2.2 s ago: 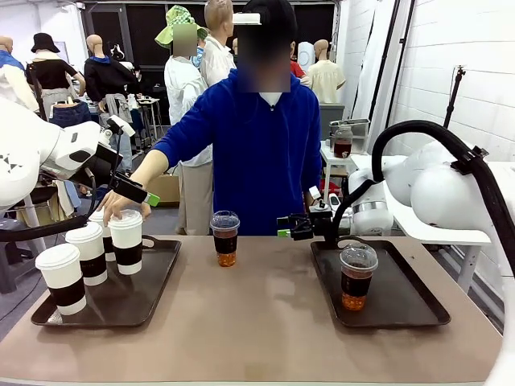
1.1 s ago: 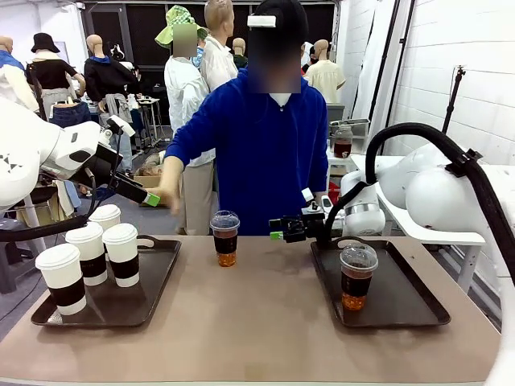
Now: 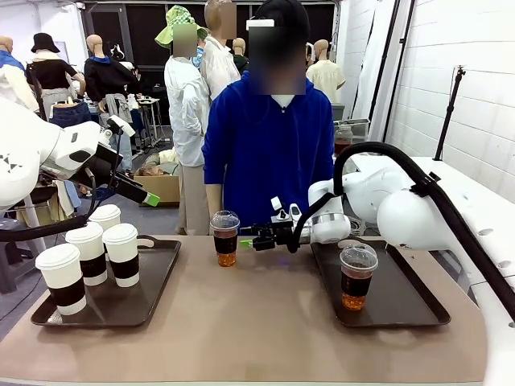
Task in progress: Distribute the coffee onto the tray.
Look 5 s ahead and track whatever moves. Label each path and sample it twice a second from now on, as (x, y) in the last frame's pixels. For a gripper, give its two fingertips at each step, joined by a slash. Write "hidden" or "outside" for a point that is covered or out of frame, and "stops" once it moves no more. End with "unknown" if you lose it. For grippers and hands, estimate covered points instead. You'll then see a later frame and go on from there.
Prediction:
clear plastic cup of coffee: (225, 238) (225, 238) (225, 238) (224, 238) (224, 238) (237, 229) (254, 218) (271, 207) (308, 208) (314, 213) (320, 217)
robot's right gripper: (240, 232)/(240, 244) (233, 235)/(234, 246) (230, 237)/(230, 248) (223, 238)/(224, 248) (217, 238)/(218, 248) (214, 240)/(214, 247) (217, 229)/(218, 236) (255, 208)/(259, 214) (296, 212)/(300, 218) (299, 217)/(302, 223) (305, 219)/(309, 226)

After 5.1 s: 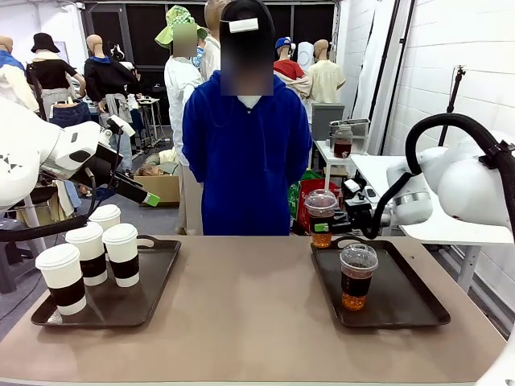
clear plastic cup of coffee: (321, 218) (334, 225) (339, 232) (340, 236) stops
robot's right gripper: (310, 221)/(314, 228) (322, 227)/(325, 236) (326, 234)/(330, 242) (330, 239)/(333, 248) (329, 241)/(332, 249) (331, 239)/(335, 251) (338, 241)/(342, 252) (353, 242)/(356, 252) (360, 244)/(361, 254) stops

